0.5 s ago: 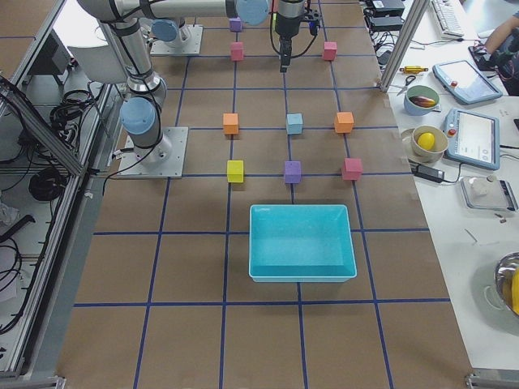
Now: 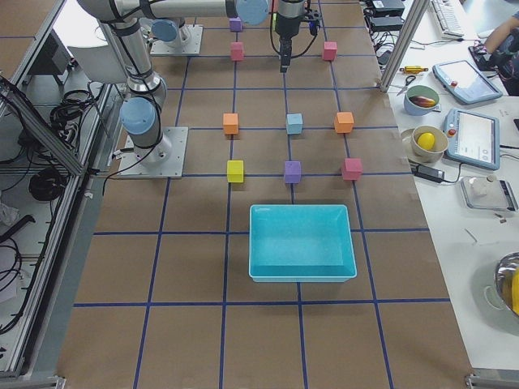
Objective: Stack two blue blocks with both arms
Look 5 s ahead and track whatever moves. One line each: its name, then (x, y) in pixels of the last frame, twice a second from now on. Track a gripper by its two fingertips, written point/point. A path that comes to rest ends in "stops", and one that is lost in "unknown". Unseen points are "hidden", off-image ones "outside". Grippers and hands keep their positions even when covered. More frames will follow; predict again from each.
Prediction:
light blue block: (294, 123) (294, 123) (294, 123) (294, 123) (294, 123) (295, 123) (294, 122) (279, 105) (263, 89) (251, 79) (248, 81)
light blue block: hidden hidden hidden hidden (285, 50) (285, 50) (286, 50) (287, 48) (289, 45) (290, 40) (287, 28)
robot's left gripper: outside outside (292, 14)/(293, 24) (289, 30)/(290, 40) (288, 37)/(289, 47) (288, 41)/(289, 51) (286, 43)/(287, 53) (287, 46)/(288, 54) (289, 45)/(290, 51) (293, 36)/(294, 42) (289, 21)/(290, 27)
robot's right gripper: (283, 55)/(283, 72) (282, 58)/(283, 74) (285, 73)/(286, 89) (300, 92)/(302, 108) (300, 107)/(301, 123) (294, 115)/(295, 130) (300, 116)/(301, 125) (293, 93)/(293, 102) (267, 76)/(267, 83) (255, 74)/(254, 81) (252, 76)/(252, 83)

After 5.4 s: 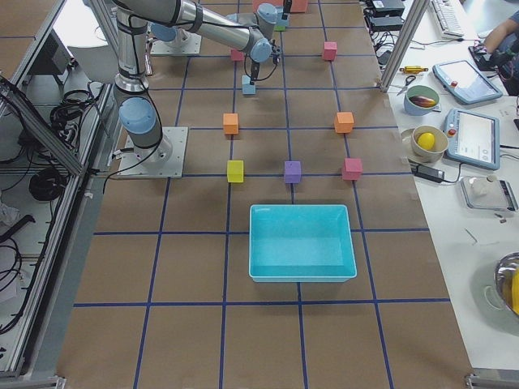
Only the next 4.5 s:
light blue block: (281, 19) hidden hidden (260, 47) (256, 65) (251, 70) (248, 72) stops
robot's left gripper: (285, 14)/(285, 20) (277, 11)/(278, 17) (268, 25)/(268, 31) (262, 49)/(262, 56) (259, 62)/(258, 69) (254, 67)/(254, 74) (252, 68)/(251, 76) (249, 70)/(248, 80) (259, 54)/(257, 67) (278, 13)/(276, 25)
robot's right gripper: (253, 72)/(252, 84) (265, 60)/(263, 73) (285, 64)/(285, 77) (291, 65)/(289, 80) (289, 59)/(286, 74) (288, 58)/(285, 73) (288, 58)/(285, 73) (288, 58)/(285, 73) (288, 57)/(285, 73) (285, 54)/(282, 69)

